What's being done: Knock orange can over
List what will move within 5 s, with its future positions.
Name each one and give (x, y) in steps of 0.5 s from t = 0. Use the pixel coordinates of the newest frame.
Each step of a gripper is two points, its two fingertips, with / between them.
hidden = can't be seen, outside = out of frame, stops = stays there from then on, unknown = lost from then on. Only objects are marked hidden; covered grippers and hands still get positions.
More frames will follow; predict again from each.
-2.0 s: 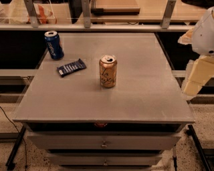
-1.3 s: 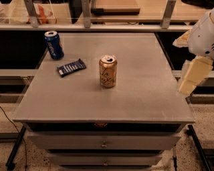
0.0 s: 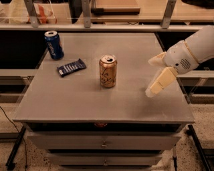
robot gripper: (149, 62)/(148, 95) (148, 59)/(140, 92) (143, 56)/(134, 89) (138, 53)/(128, 86) (133, 52)/(124, 85) (128, 52)/(120, 84) (123, 51)/(118, 83) (117, 52)/(113, 83) (111, 54)/(107, 81) (107, 60)/(103, 75) (106, 61)/(103, 74)

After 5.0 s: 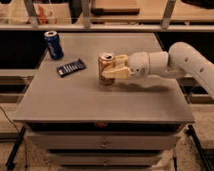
orange LaCroix can: (107, 69) (108, 68) (109, 68) (117, 62) (126, 55) (131, 50) (132, 45) (126, 51) (123, 58) (121, 64) (119, 70)
robot gripper: (106, 61)/(103, 74) (108, 60)/(104, 74) (109, 60)/(106, 73) (117, 54)/(114, 68) (125, 49)/(122, 62) (129, 44)/(129, 57) (128, 40)/(131, 54) (122, 46)/(131, 61) (118, 52)/(129, 67) (116, 59)/(127, 72) (113, 65)/(124, 78)

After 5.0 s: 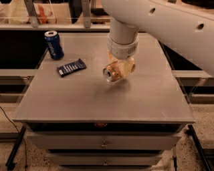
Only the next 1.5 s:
orange LaCroix can: (119, 70) (119, 71) (118, 74) (117, 78)
robot gripper: (113, 65)/(124, 78) (113, 65)/(124, 78) (107, 59)/(129, 82) (101, 53)/(134, 85)

